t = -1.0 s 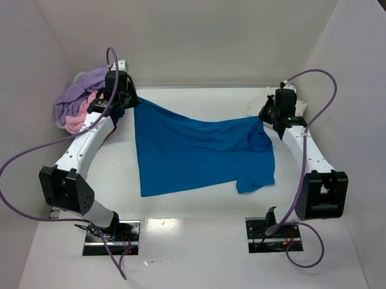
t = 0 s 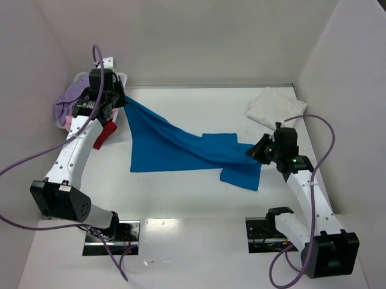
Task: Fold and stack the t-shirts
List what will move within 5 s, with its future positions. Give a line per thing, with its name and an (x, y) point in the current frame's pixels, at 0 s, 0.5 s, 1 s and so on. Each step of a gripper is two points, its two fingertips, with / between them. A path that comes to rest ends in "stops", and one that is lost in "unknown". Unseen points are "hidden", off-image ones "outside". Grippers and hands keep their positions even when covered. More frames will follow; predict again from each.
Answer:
blue t-shirt: (187, 149) (187, 151) (187, 152) (187, 152) (187, 152) (188, 152) (192, 137) (199, 116) (204, 107) (197, 143) (191, 163)
robot's left gripper: (123, 97)/(123, 97) (127, 100)/(127, 100) (128, 103)/(128, 103) (129, 104)/(129, 104) (129, 104)/(129, 104) (129, 105)/(129, 105) (123, 90)/(123, 90) (101, 70)/(101, 70) (68, 92)/(68, 92) (72, 100)/(72, 100) (115, 112)/(115, 112)
robot's right gripper: (246, 152)/(247, 153) (234, 142)/(250, 152) (234, 152)/(249, 161) (232, 154)/(243, 161) (230, 158)/(238, 162) (235, 155)/(235, 155) (245, 92)/(245, 92) (280, 61)/(280, 61) (319, 74)/(319, 74) (311, 87)/(311, 87) (265, 114)/(265, 114)

